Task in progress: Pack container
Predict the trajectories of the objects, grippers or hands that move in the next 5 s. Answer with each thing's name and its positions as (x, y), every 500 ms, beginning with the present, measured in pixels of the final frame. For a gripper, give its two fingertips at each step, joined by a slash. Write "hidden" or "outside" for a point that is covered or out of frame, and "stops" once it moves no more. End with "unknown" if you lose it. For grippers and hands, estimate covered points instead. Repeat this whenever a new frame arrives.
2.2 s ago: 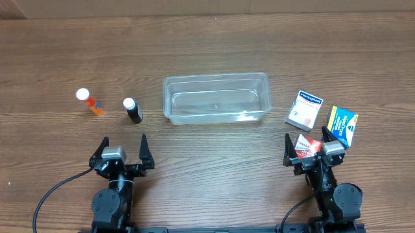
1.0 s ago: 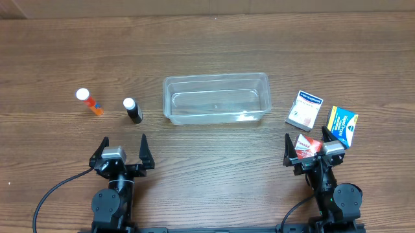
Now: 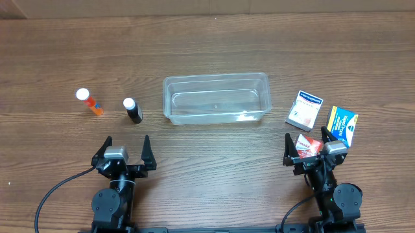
dark bottle with white cap: (133, 111) (133, 111) (133, 111) (133, 111) (133, 111) (133, 111) hidden hidden (178, 94) stops
robot's left gripper: (112, 138)/(146, 137) (111, 143)/(146, 142) (105, 129)/(143, 127) (110, 107)/(147, 102) (119, 111)/(149, 105) (128, 114)/(140, 111) (127, 93)/(135, 91) (171, 85)/(179, 85) (174, 102)/(184, 102) (167, 91)/(185, 91) (59, 85)/(89, 70)
robot's right gripper: (286, 137)/(320, 129) (286, 139)/(320, 133) (291, 129)/(327, 126) (286, 134)/(321, 134) stops

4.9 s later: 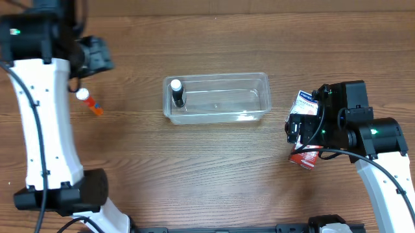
orange tube with white cap: (89, 102) (89, 102) (89, 102) (90, 99) (94, 88) hidden (174, 105) stops
robot's left gripper: (75, 76)/(105, 65) (72, 110)/(100, 95) (84, 110)/(100, 102) (85, 105)/(93, 101) (103, 89)/(111, 86) (166, 100)/(174, 100) (174, 108)/(182, 108) (158, 101)/(191, 101) (94, 97)/(134, 86) stops
robot's right gripper: (286, 133)/(320, 133) (286, 133)/(320, 133) (286, 133)/(320, 133) (286, 133)/(320, 133) (286, 132)/(320, 132) (286, 133)/(320, 133) (286, 134)/(320, 134) (286, 134)/(320, 134) (299, 88)/(335, 97) (293, 110)/(323, 118) (290, 117)/(315, 123)

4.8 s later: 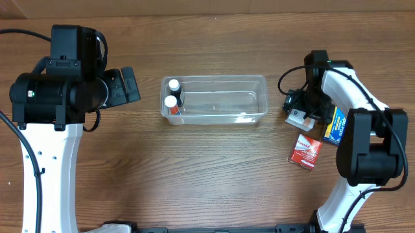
white Hansaplast box: (305, 111) (307, 107) (268, 89) (243, 85) (245, 94) (248, 104) (247, 106) (244, 106) stops
robot's right gripper: (289, 115)/(318, 123) (292, 119)/(314, 124) (254, 91)/(280, 88) (232, 107)/(255, 103) (231, 106)/(253, 103) (235, 109)/(260, 105) (248, 102)/(257, 101) (244, 114)/(252, 113) (244, 120)/(253, 119) (282, 65)/(322, 70) (336, 112)/(365, 128)

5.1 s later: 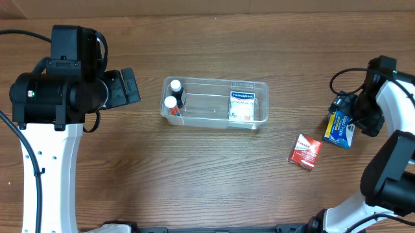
blue and yellow VapoDrops box: (341, 127) (341, 127) (342, 114) (248, 93) (213, 92) (215, 100) (216, 104) stops
robot's right gripper: (332, 117)/(361, 131) (322, 128)/(350, 140) (327, 110)/(348, 120) (225, 80)/(249, 78) (201, 102)/(223, 102) (206, 110)/(229, 110) (210, 102)/(239, 102) (306, 98)/(341, 118) (295, 139)/(324, 156) (292, 147)/(321, 161) (294, 151)/(314, 161)

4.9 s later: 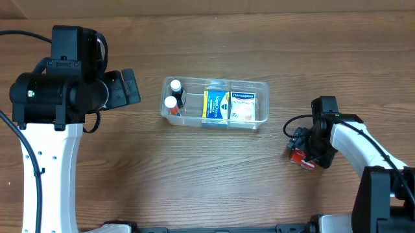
red Panadol box: (305, 151) (305, 146) (266, 110) (250, 100) (252, 103) (252, 103) (252, 98) stops
robot's left gripper: (93, 100)/(133, 89) (93, 100)/(133, 89) (93, 100)/(133, 89) (93, 100)/(133, 89) (93, 100)/(133, 89) (93, 100)/(133, 89) (93, 101)/(133, 90) (93, 100)/(133, 89) (98, 119)/(141, 114) (107, 168)/(145, 164) (107, 170)/(145, 166)
robot's right gripper: (293, 151)/(315, 162) (293, 143)/(312, 151) (247, 87)/(269, 88) (235, 102)/(263, 102) (266, 112)/(283, 112) (263, 138)/(267, 139) (254, 129)/(261, 129) (258, 98)/(293, 98) (293, 128)/(331, 132) (296, 147)/(332, 153) (300, 139)/(336, 142)

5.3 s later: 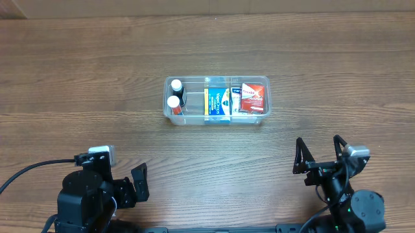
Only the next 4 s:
robot's left gripper: (107, 171)/(145, 166) (107, 171)/(145, 166) (107, 171)/(145, 166) (106, 171)/(143, 167) (107, 143)/(143, 144) (110, 134)/(146, 135) (113, 137)/(147, 138) stops
robot's right gripper: (296, 142)/(332, 138) (283, 139)/(317, 131) stops

